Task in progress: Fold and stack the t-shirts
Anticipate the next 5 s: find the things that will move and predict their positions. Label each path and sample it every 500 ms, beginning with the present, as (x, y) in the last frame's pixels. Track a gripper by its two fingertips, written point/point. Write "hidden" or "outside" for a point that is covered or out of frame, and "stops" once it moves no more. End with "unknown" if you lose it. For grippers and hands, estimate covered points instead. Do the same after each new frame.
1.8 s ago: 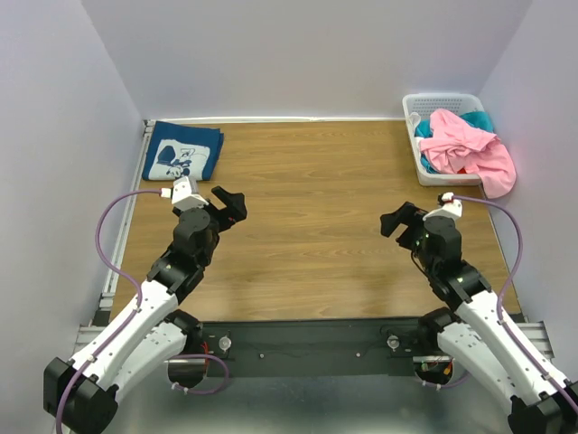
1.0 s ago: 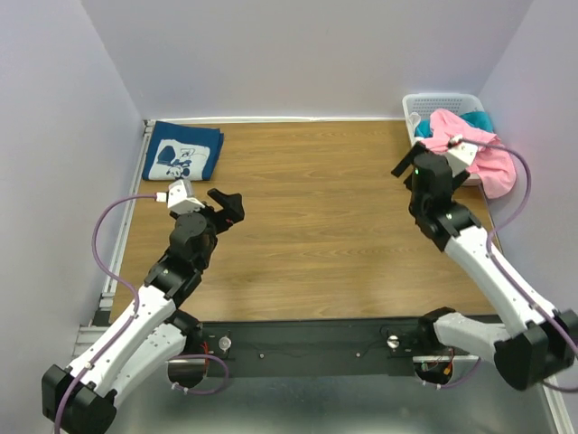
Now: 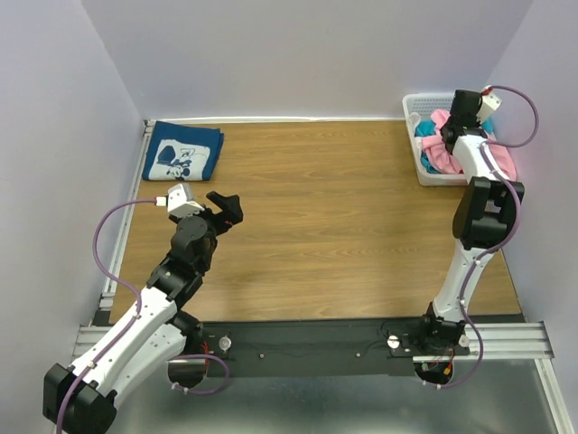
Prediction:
pink t-shirt: (468, 150) (463, 128) (384, 123) (310, 182) (305, 230) (305, 231) (305, 231) (305, 231) (305, 231) (288, 218) (285, 191)
robot's left gripper: (211, 209)/(236, 195) (210, 208)/(236, 195) (208, 209)/(234, 195) (208, 219)/(231, 203) (222, 244)/(246, 229) (225, 248)/(248, 233) (236, 236)/(251, 227) (245, 233)/(245, 233) (244, 230)/(244, 230) (232, 210)/(232, 210) (173, 162)/(173, 162)
robot's right gripper: (452, 131)/(455, 134) (472, 101)/(473, 102) (400, 75)/(401, 75) (336, 128)/(345, 127) (358, 190)/(386, 196) (343, 200)/(370, 201) (336, 190)/(364, 190) (279, 205)/(302, 192) (284, 204)/(287, 203) (318, 166)/(318, 166) (397, 121)/(398, 121)

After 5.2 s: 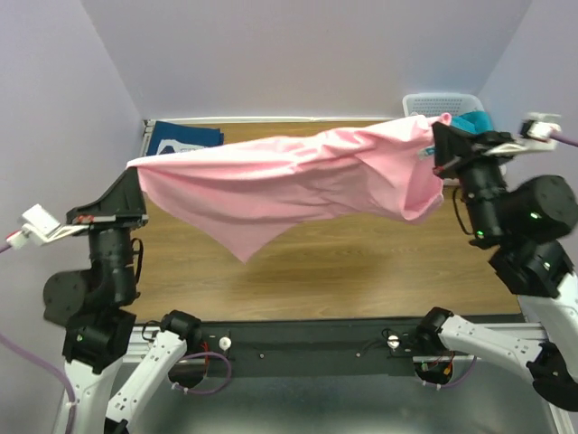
pink t-shirt: (291, 179) (291, 222) (294, 220) (321, 191) stops
robot's left gripper: (133, 165)/(133, 165) (111, 165)/(111, 165) (201, 137)/(210, 131) (209, 154)/(235, 139) (223, 243)/(249, 230) (234, 257)/(250, 248) (243, 251)/(246, 249) (244, 239)/(244, 239) (242, 234)/(242, 234) stops
robot's right gripper: (433, 122)/(434, 122) (455, 130)/(455, 130) (384, 144)/(384, 144) (368, 148)/(397, 153) (380, 185)/(408, 198) (382, 189)/(409, 203) (383, 189)/(410, 204) (384, 203)/(410, 217) (386, 235)/(412, 249) (397, 249)/(408, 256) (398, 253)/(400, 254)

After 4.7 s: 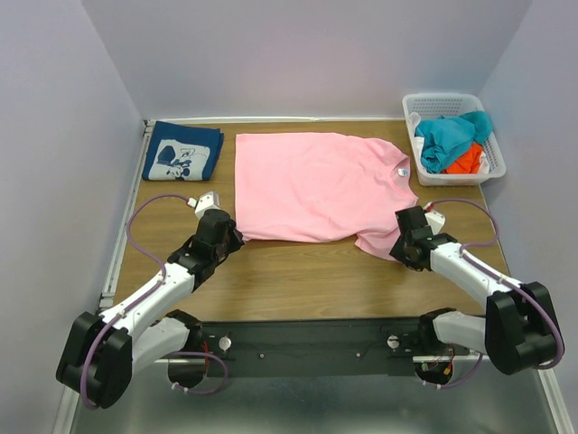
pink t-shirt: (322, 189) (321, 188) (323, 180) (330, 174) (332, 192) (313, 235) (302, 248) (294, 257) stops
robot's left gripper: (241, 234)/(241, 234) (240, 234)/(240, 234) (236, 191)/(236, 191) (188, 138)/(188, 138) (117, 140)/(117, 140) (190, 122)/(190, 122) (203, 183)/(227, 169) (206, 186)/(231, 171) (219, 216)/(243, 202) (221, 222)/(246, 209) (222, 223)/(246, 210)
robot's right gripper: (397, 253)/(408, 260) (397, 251)/(397, 251) (415, 181)/(415, 181) (485, 115)/(485, 115) (571, 95)/(571, 95) (444, 87)/(444, 87) (354, 166)/(379, 170) (342, 165)/(368, 169) (319, 189)/(343, 193) (316, 179)/(339, 183) (309, 160)/(332, 163)

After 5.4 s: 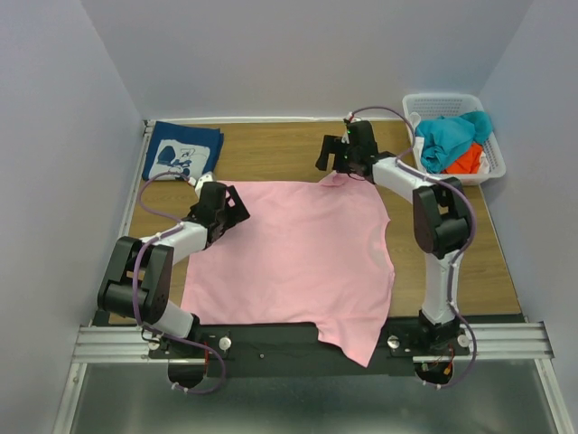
pink t-shirt: (294, 258) (294, 258) (294, 257) (294, 256) (296, 254) (299, 249) (313, 228) (322, 219) (329, 212) stops
robot's left gripper: (222, 224)/(246, 211) (223, 224)/(247, 211) (223, 224)/(247, 211) (222, 219)/(247, 207) (222, 213)/(246, 200) (236, 210)/(260, 199) (248, 188)/(272, 178) (256, 175)/(279, 165) (250, 167)/(276, 157) (236, 239)/(263, 227) (230, 280)/(255, 262)
robot's right gripper: (316, 164)/(341, 167) (314, 183)/(338, 186) (306, 169)/(330, 173) (314, 165)/(340, 167) (336, 198)/(363, 201) (347, 194)/(373, 199) (357, 172)/(382, 179) (369, 158)/(393, 167) (366, 153)/(391, 159) (357, 162)/(384, 167) (363, 175)/(390, 181)

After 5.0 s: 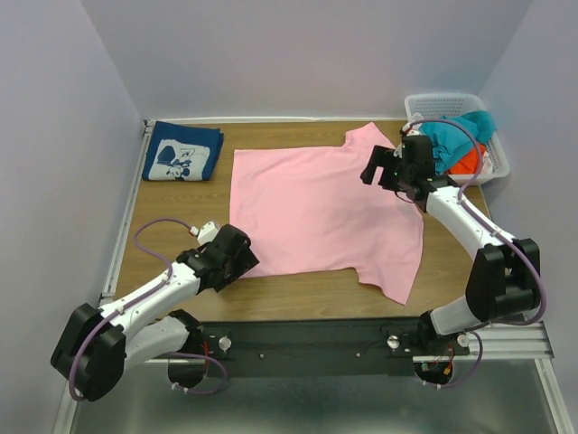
pink t-shirt: (329, 212) (329, 212) (328, 211) (325, 208) (325, 208) (325, 208) (325, 206) (325, 202) (324, 194) (323, 189) (322, 188)
robot's left gripper: (230, 280)/(255, 262) (238, 275)/(247, 268) (241, 272)/(241, 272) (231, 256)/(231, 256) (230, 253)/(230, 253) (230, 253)/(230, 253) (230, 253)/(230, 253) (230, 249)/(230, 249) (232, 233)/(232, 233) (233, 218)/(233, 218) (234, 212)/(234, 212)
robot's right gripper: (363, 175)/(390, 181) (365, 176)/(392, 183) (365, 179)/(392, 185) (334, 205)/(363, 203) (353, 269)/(385, 269) (361, 295)/(388, 296) (370, 289)/(375, 290) (382, 266)/(382, 266) (380, 233)/(380, 233) (381, 216)/(381, 216) (378, 206)/(378, 206)

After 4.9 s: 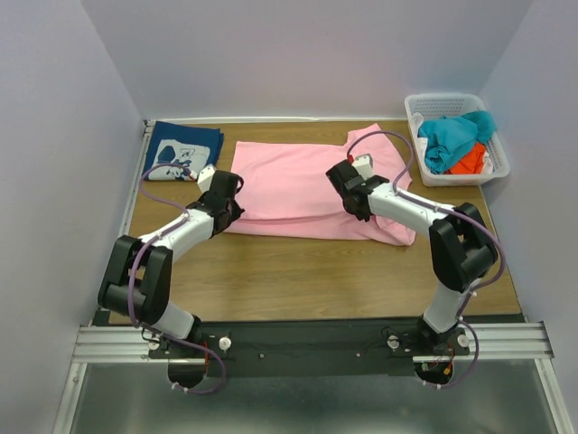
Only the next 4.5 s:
pink t-shirt: (322, 188) (321, 187) (321, 187) (320, 187) (320, 186) (320, 186) (321, 189) (322, 215) (323, 227) (323, 231)
robot's left gripper: (234, 212)/(234, 212) (221, 210)/(244, 195) (229, 198)/(253, 184) (236, 206)/(260, 193) (236, 203)/(260, 191) (250, 203)/(275, 193) (249, 214)/(274, 203) (248, 245)/(273, 233) (244, 263)/(269, 249) (222, 216)/(248, 199)
robot's right gripper: (378, 207)/(378, 207) (367, 196)/(385, 191) (358, 191)/(388, 189) (327, 202)/(354, 203) (322, 185)/(348, 187) (348, 200)/(376, 204) (351, 216)/(379, 219) (358, 243)/(387, 249) (362, 253)/(390, 261) (367, 216)/(396, 225)

